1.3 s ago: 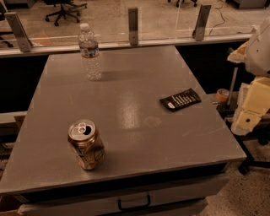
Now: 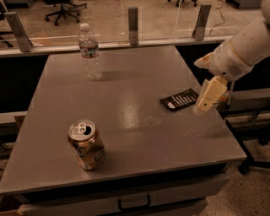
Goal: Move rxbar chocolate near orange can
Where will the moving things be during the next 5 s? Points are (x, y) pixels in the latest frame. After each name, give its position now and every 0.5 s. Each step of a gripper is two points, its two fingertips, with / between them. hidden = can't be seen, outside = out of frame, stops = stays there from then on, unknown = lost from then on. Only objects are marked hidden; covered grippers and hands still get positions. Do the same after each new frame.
black RXBAR chocolate bar: (181, 100) (181, 100) (181, 100) (181, 98) (181, 94) (181, 90) (178, 85) (173, 79) (151, 86) (136, 100) (131, 112)
robot gripper: (195, 63)/(197, 113) (183, 71)/(184, 113) (177, 79)/(176, 112) (175, 83)/(172, 108) (172, 81)/(171, 101) (169, 79)/(170, 94) (165, 74)/(166, 89) (159, 67)/(161, 84) (138, 73)/(140, 92) (122, 88)/(126, 106) (116, 101)/(121, 119)

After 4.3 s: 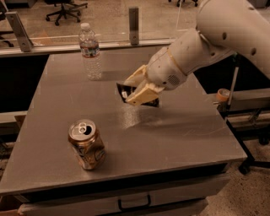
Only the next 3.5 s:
black RXBAR chocolate bar: (138, 95) (132, 108) (126, 119) (121, 128) (121, 134) (122, 139) stops
robot gripper: (124, 84)/(127, 102) (118, 97)/(123, 114) (111, 108)/(116, 126) (105, 116)/(111, 135) (105, 122)/(113, 142) (105, 128)/(114, 150) (105, 115)/(127, 160) (121, 89)/(140, 144)

